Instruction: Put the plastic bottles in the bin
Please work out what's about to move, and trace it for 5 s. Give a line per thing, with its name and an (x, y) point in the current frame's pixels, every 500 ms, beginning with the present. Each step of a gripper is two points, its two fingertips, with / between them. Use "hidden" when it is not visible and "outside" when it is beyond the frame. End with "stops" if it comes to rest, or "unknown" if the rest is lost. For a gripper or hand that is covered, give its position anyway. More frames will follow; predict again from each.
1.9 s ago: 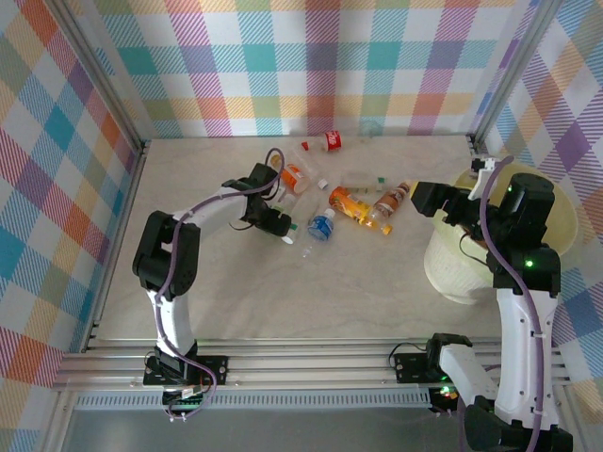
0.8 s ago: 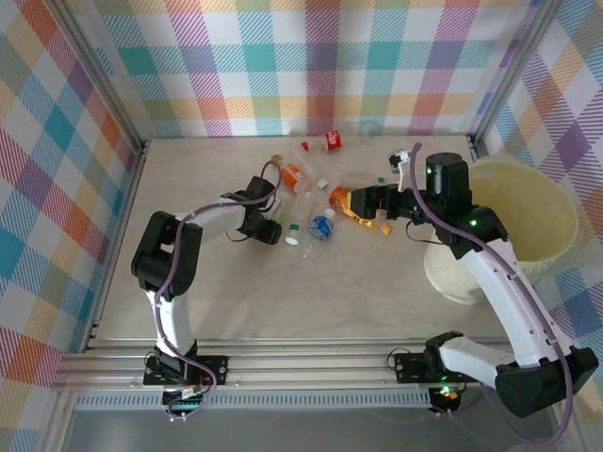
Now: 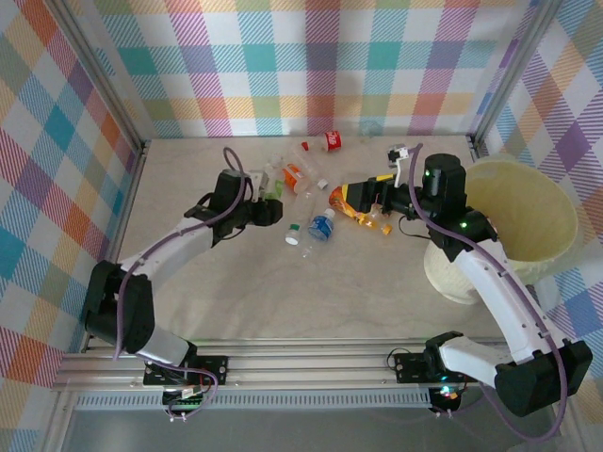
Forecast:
green-label bottle: (271, 186) (283, 171) (310, 175) (333, 176) (337, 176) (344, 175) (375, 169) (428, 167) (479, 180) (491, 202) (481, 224)
robot's left gripper: (263, 207)/(279, 208) (284, 191)/(297, 192) (314, 199)/(322, 204) (338, 203)/(342, 209) (341, 202)/(344, 208) (339, 199)/(347, 208) (315, 194)/(336, 205) (299, 189)/(326, 197) (285, 189)/(315, 193) (272, 201)/(302, 196) (274, 209)/(303, 201)
robot's right gripper: (344, 187)/(368, 181) (342, 183)/(363, 179) (330, 181)/(341, 176) (325, 174)/(330, 164) (324, 167)/(327, 161) (328, 164)/(333, 161) (360, 154)/(375, 153) (429, 138)/(451, 140) (486, 153)/(511, 160) (515, 171)/(539, 181) (502, 162)/(544, 180)

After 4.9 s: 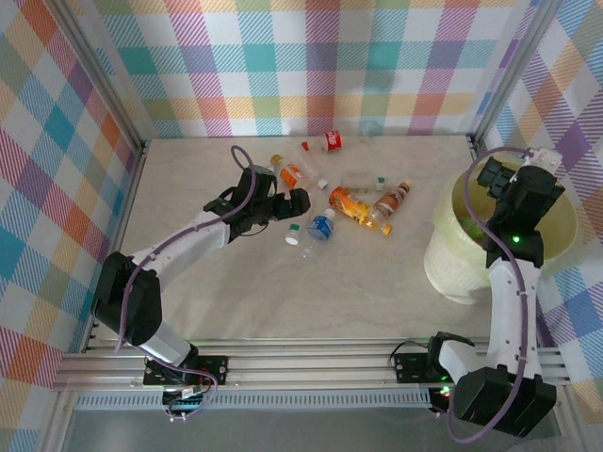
orange bottle with yellow cap: (359, 210) (359, 210) (359, 210) (359, 210) (359, 210) (359, 211) (362, 208) (384, 182) (405, 156) (442, 170) (482, 194)
robot's left gripper: (274, 208)/(303, 201) (269, 217)/(299, 208) (256, 219)/(285, 209) (249, 221)/(279, 210) (247, 221)/(277, 211) (245, 223)/(275, 212) (246, 224)/(277, 213) (265, 219)/(293, 211) (283, 217)/(310, 214) stops
robot's right gripper: (502, 162)/(544, 180) (469, 156)/(509, 170) (368, 158)/(404, 155) (342, 194)/(374, 185) (342, 208)/(360, 195) (339, 207)/(354, 193) (338, 209)/(351, 197) (347, 164)/(364, 156) (383, 138)/(402, 132) (474, 119)/(497, 121) (496, 160)/(518, 166)

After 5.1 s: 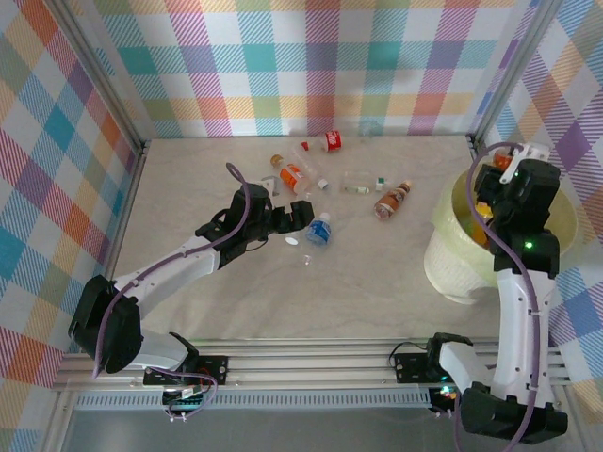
orange bottle with yellow cap: (490, 199) (475, 211) (476, 227) (479, 235) hidden hidden hidden hidden hidden hidden hidden
blue-label water bottle: (316, 238) (316, 238) (316, 238) (316, 238) (316, 238) (316, 238) (316, 239) (324, 231) (346, 206) (354, 190) (363, 187)
robot's left gripper: (282, 214)/(310, 210) (280, 213)/(309, 209) (279, 215)/(308, 210) (276, 220)/(305, 213) (281, 233)/(312, 229) (296, 246)/(326, 245) (306, 256)/(327, 256) (313, 254)/(332, 254) (338, 227)/(353, 229) (352, 214)/(362, 218) (360, 214)/(367, 218)
robot's right gripper: (492, 168)/(514, 173) (466, 193)/(491, 200) (461, 180)/(500, 192) (447, 176)/(485, 185) (391, 181)/(423, 177) (371, 185)/(402, 178) (374, 185)/(407, 176) (374, 184)/(406, 175) (369, 181)/(400, 176) (356, 185)/(381, 183) (347, 180)/(359, 181)

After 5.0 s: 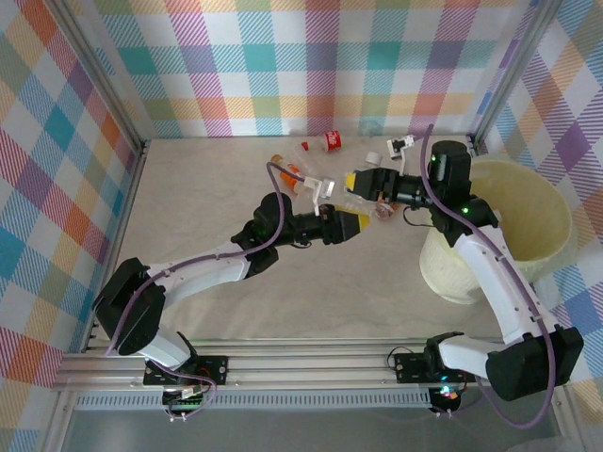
blue-label water bottle: (363, 187) (371, 183) (401, 179) (457, 170) (497, 184) hidden hidden hidden hidden hidden hidden
robot's left gripper: (360, 214)/(367, 218) (359, 209)/(370, 215) (343, 206)/(362, 214) (321, 201)/(347, 206) (302, 206)/(333, 205) (290, 211)/(321, 206) (280, 216)/(310, 209) (275, 221)/(305, 212) (272, 223)/(303, 214) (271, 226)/(303, 224) (282, 219)/(309, 221)
robot's right gripper: (347, 180)/(359, 181) (352, 177)/(363, 177) (391, 165)/(410, 165) (444, 151)/(472, 152) (485, 163)/(515, 166) (525, 191)/(553, 198) (526, 202)/(564, 214) (518, 197)/(564, 213) (491, 187)/(537, 203) (432, 172)/(468, 180) (420, 172)/(453, 177)

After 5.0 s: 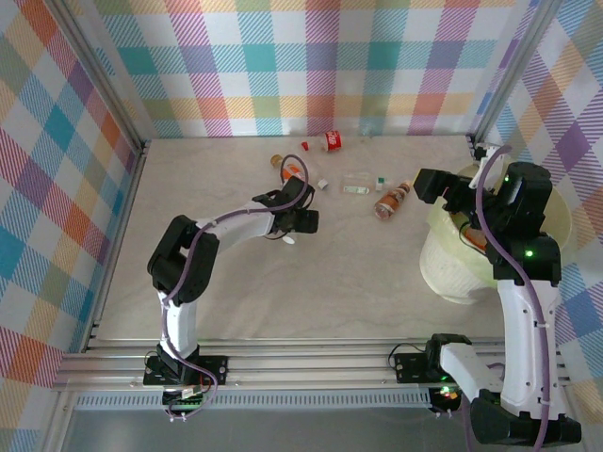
clear bottle with wide white cap: (300, 217) (300, 217) (300, 217) (313, 208) (326, 199) (337, 196) (346, 195) (350, 193) (393, 183) (436, 173) (471, 165)
robot's left gripper: (282, 219)/(309, 221) (284, 227)/(303, 231) (287, 230)/(298, 232) (290, 220)/(302, 222) (314, 211)/(325, 218) (331, 212)/(343, 222) (334, 208)/(346, 218) (331, 200)/(352, 217) (312, 196)/(344, 217) (283, 190)/(320, 199) (271, 189)/(307, 191)
robot's right gripper: (420, 172)/(453, 177) (419, 173)/(452, 178) (416, 175)/(447, 180) (403, 173)/(431, 176) (380, 165)/(400, 169) (352, 176)/(368, 177) (344, 181)/(353, 180) (347, 176)/(357, 176) (372, 168)/(389, 166) (426, 153)/(450, 150) (461, 151)/(489, 151)

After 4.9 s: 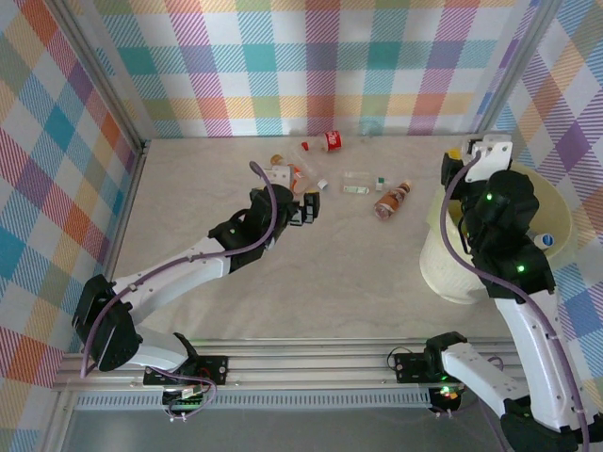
clear bottle with wide white cap: (471, 165) hidden (504, 235) (500, 236) stops
robot's left gripper: (272, 189)/(309, 192) (267, 189)/(303, 188) (264, 192)/(300, 190) (263, 194)/(298, 192) (260, 197)/(295, 193) (251, 207)/(285, 201) (236, 211)/(270, 202) (231, 215)/(264, 204) (228, 219)/(260, 207) stops
robot's right gripper: (456, 150)/(484, 150) (486, 163)/(514, 163) (507, 202)/(533, 207) (498, 198)/(543, 211) (484, 177)/(527, 194) (400, 167)/(441, 167) (331, 174)/(367, 168) (339, 192)/(371, 200) (367, 204)/(395, 220) (373, 202)/(397, 221) (375, 203)/(390, 214)

